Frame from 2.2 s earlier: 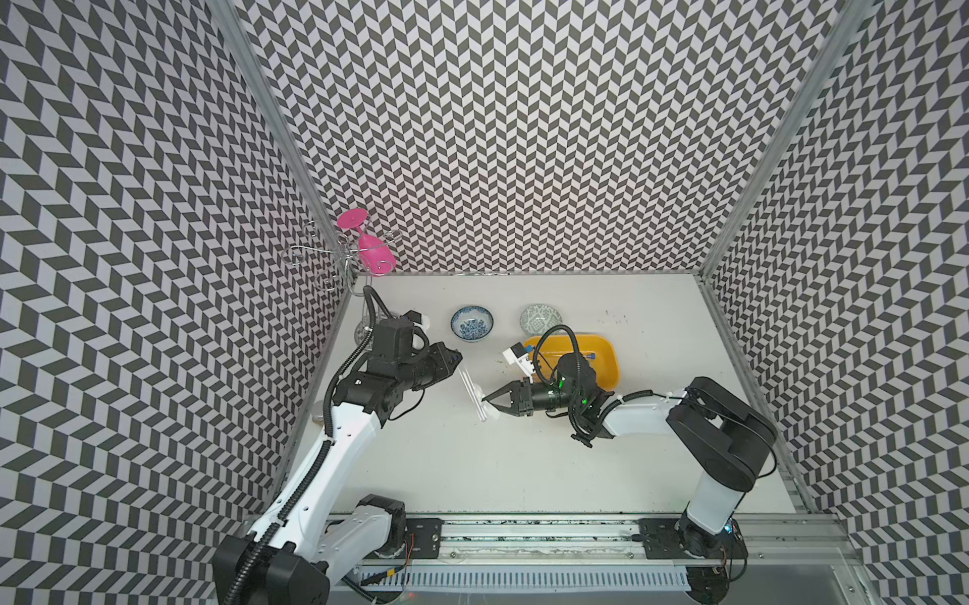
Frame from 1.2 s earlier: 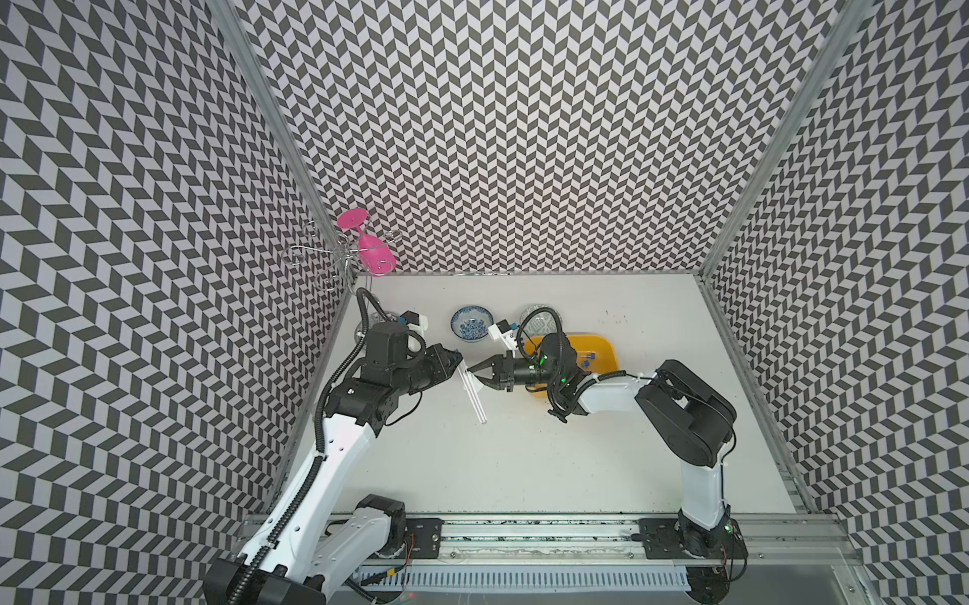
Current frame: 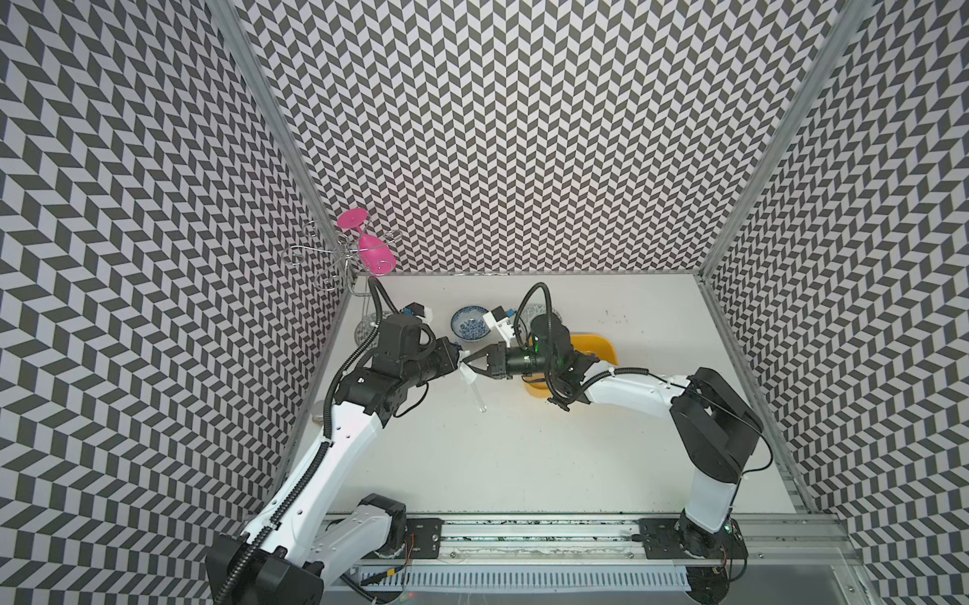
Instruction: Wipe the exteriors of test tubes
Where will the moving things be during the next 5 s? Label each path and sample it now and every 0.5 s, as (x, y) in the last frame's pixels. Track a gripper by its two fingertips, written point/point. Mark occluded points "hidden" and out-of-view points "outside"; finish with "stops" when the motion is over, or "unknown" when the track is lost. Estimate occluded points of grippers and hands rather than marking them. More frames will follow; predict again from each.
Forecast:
white wipe: (468, 372) (469, 365) (485, 360) (552, 326) hidden (635, 355) (619, 390) (567, 417) (508, 410) (566, 367) (632, 345)
clear test tube: (474, 389) hidden hidden (562, 371) (562, 371) (562, 371) (562, 371) hidden hidden (562, 371) (562, 371)
robot's left gripper: (457, 351)/(461, 349) (458, 352)/(462, 351) (457, 354)/(462, 352) (466, 351)/(490, 347) (476, 341)/(501, 340) (445, 330)/(482, 324) (445, 330)/(482, 327) (433, 340)/(472, 340) (427, 344)/(467, 347) (471, 366)/(504, 380) (477, 369)/(510, 383)
robot's right gripper: (461, 362)/(462, 362) (459, 358)/(460, 358) (482, 360)/(483, 360) (553, 322)/(554, 323) (635, 349)/(649, 357) (636, 329)/(654, 337) (637, 377)/(638, 377) (537, 416)/(544, 416) (503, 403)/(505, 403) (555, 356)/(556, 356) (620, 328)/(643, 339)

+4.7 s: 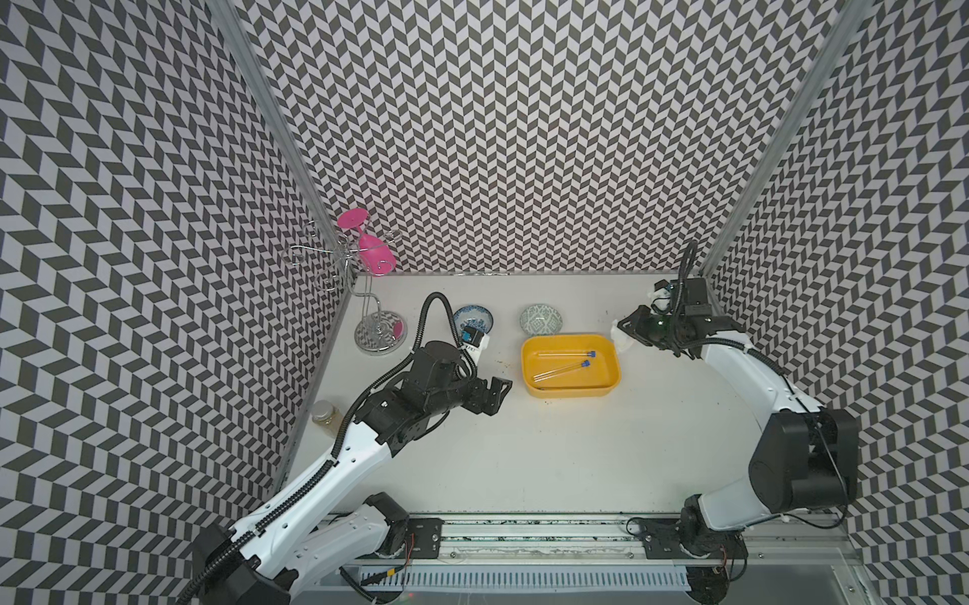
white wipe: (621, 337) (642, 352) (629, 369) (616, 373) (612, 378) (597, 392) (542, 435) (514, 447) stops
robot's left gripper: (477, 369)/(510, 383) (477, 367)/(511, 381) (490, 366)/(526, 384) (580, 368)/(611, 397) (602, 366)/(628, 389) (606, 378)/(607, 379) (541, 412)/(543, 414) (502, 398)/(538, 414) (405, 350)/(441, 336) (377, 346)/(415, 338) (386, 359)/(424, 356)
robot's right gripper: (617, 325)/(622, 329) (641, 339)/(644, 340) (625, 353)/(646, 365) (611, 365)/(621, 375) (608, 366)/(614, 374) (612, 357)/(623, 370) (619, 339)/(631, 353) (614, 343)/(626, 356) (638, 338)/(662, 344) (651, 346)/(678, 351) (640, 344)/(678, 345)

